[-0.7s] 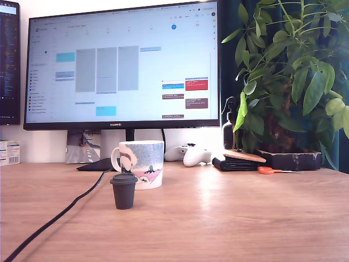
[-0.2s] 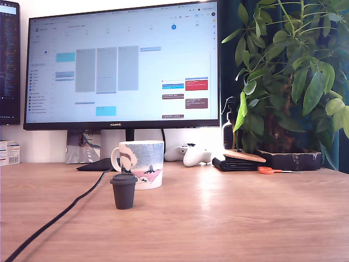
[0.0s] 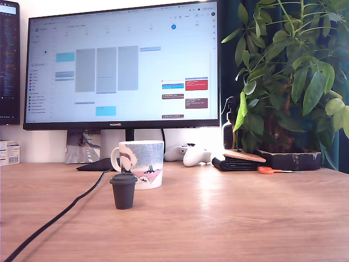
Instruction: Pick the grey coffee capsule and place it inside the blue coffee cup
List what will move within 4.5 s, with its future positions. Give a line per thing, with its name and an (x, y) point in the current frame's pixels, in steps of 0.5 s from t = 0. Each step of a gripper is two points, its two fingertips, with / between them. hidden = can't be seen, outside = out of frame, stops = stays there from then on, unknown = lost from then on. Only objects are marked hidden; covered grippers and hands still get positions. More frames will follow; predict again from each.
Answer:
grey coffee capsule: (124, 191) (124, 191) (124, 191) (124, 191) (124, 191) (123, 190) (145, 134) (146, 99) hidden hidden
gripper: outside (5, 61)/(5, 61) (57, 124)/(66, 117) (97, 155)/(122, 146) (122, 181)/(148, 176) (126, 186)/(142, 185) (168, 114)/(179, 107) (147, 99)/(158, 96) (139, 107)/(150, 105) (138, 110)/(149, 107)

